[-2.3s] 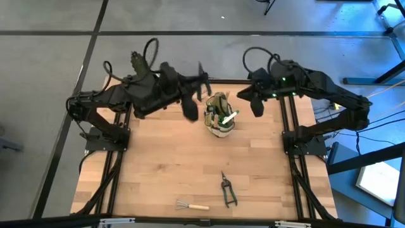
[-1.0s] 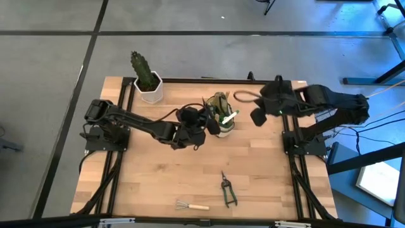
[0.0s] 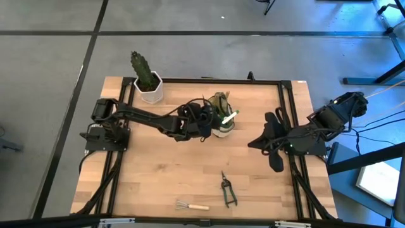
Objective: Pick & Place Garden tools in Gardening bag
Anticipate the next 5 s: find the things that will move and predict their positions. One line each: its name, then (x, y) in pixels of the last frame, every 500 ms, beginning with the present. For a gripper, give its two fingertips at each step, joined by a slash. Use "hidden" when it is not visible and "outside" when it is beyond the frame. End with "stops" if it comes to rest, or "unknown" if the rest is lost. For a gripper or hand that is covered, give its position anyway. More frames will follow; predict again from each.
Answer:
beige and green gardening bag: (219, 115) (219, 115) (219, 115) (224, 115) (223, 112) (222, 110) (221, 108) stops
robot's left gripper: (207, 106)/(208, 106) (205, 101)/(206, 101) (213, 107)/(214, 107) (220, 101)/(222, 102) (216, 104)/(217, 105) (209, 99)/(210, 99) (204, 102)/(205, 102) (210, 100)/(212, 101) (211, 99)/(216, 101) (208, 93)/(214, 95) (203, 94)/(207, 95)
robot's right gripper: (249, 146)/(249, 146) (249, 146)/(249, 146) (248, 146)/(248, 146) (249, 146)/(249, 146) (249, 146)/(249, 146) (248, 142)/(248, 142) (247, 141)/(247, 141) (246, 139)/(246, 139) (245, 139)/(245, 139) (245, 138)/(245, 138) (248, 129)/(248, 129)

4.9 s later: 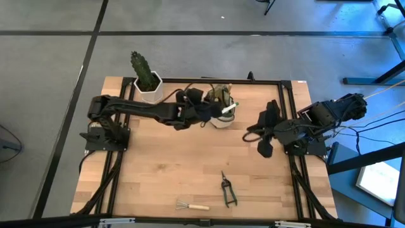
robot's left gripper: (205, 92)/(210, 93) (206, 106)/(206, 106) (223, 109)/(223, 109) (196, 93)/(196, 93) (190, 106)/(190, 106) (195, 113)/(197, 114) (199, 106)/(202, 108) (202, 111)/(205, 113) (201, 109)/(204, 110) (201, 109)/(204, 110) (206, 108)/(208, 109)
robot's right gripper: (248, 130)/(248, 130) (243, 140)/(243, 140) (248, 141)/(248, 141) (248, 129)/(248, 129) (239, 118)/(239, 118) stops

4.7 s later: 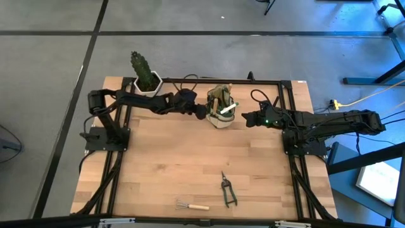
beige and green gardening bag: (220, 106) (221, 106) (217, 108) (210, 109) (205, 110) stops
green-handled pruning shears: (208, 106) (209, 106) (206, 109) (200, 109) (195, 110) (192, 111) (190, 112) stops
robot's left gripper: (203, 109)/(206, 110) (204, 108)/(206, 109) (204, 114)/(204, 114) (197, 106)/(197, 106) (191, 113)/(191, 113) (191, 113)/(192, 114) (183, 103)/(188, 106) (194, 92)/(194, 92) (198, 93)/(198, 93) (197, 99)/(197, 99) (196, 95)/(196, 95)

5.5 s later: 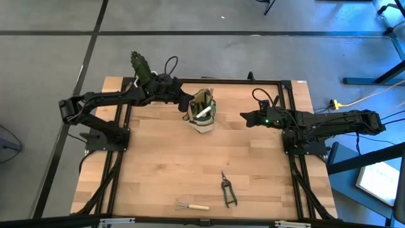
robot's left gripper: (195, 98)/(195, 98) (196, 92)/(196, 92) (189, 101)/(189, 101) (190, 128)/(190, 128) (191, 142)/(191, 142) (200, 159)/(200, 159) (191, 177)/(191, 177) (184, 186)/(185, 188) (182, 189)/(182, 192) stops
robot's right gripper: (240, 114)/(240, 114) (240, 114)/(240, 114) (236, 128)/(236, 128) (247, 160)/(247, 159) (251, 173)/(252, 169) (241, 179)/(244, 174) (233, 196)/(238, 192) (234, 192)/(239, 188) (234, 194)/(239, 190) (231, 194)/(236, 190) (230, 195)/(236, 191)

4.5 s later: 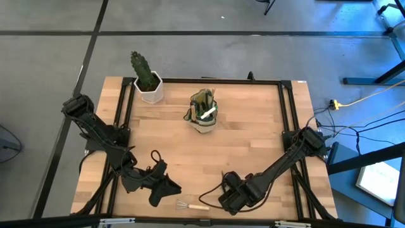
green-handled pruning shears: (228, 189) (228, 189) (227, 188) (226, 181) (224, 174) (224, 167) (232, 159) (239, 151) (246, 135) (235, 115) (229, 111)
robot's left gripper: (181, 190)/(181, 193) (181, 188)/(181, 192) (181, 188)/(181, 192) (182, 189)/(181, 192) (183, 189)/(182, 193) (195, 177)/(194, 179) (206, 141)/(206, 142) (209, 117)/(210, 118) (205, 103)/(205, 104) (217, 99)/(218, 100) (210, 102)/(211, 103)
robot's right gripper: (231, 194)/(236, 190) (230, 195)/(236, 191) (231, 195)/(236, 192) (230, 193)/(231, 192) (223, 178)/(224, 178) (227, 168)/(227, 166) (231, 165)/(231, 164) (238, 150)/(238, 149) (242, 141)/(241, 140) (233, 116)/(233, 115) (227, 113)/(227, 112)

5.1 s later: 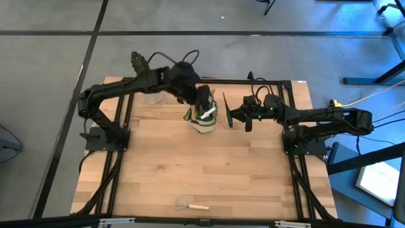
robot's left gripper: (209, 103)/(210, 103) (209, 112)/(213, 111) (208, 109)/(212, 108) (210, 111)/(214, 110) (212, 110)/(216, 110) (212, 111)/(216, 111) (217, 116)/(221, 116) (217, 115)/(221, 115) (218, 115)/(220, 115) (218, 114)/(218, 114) (220, 114)/(222, 114)

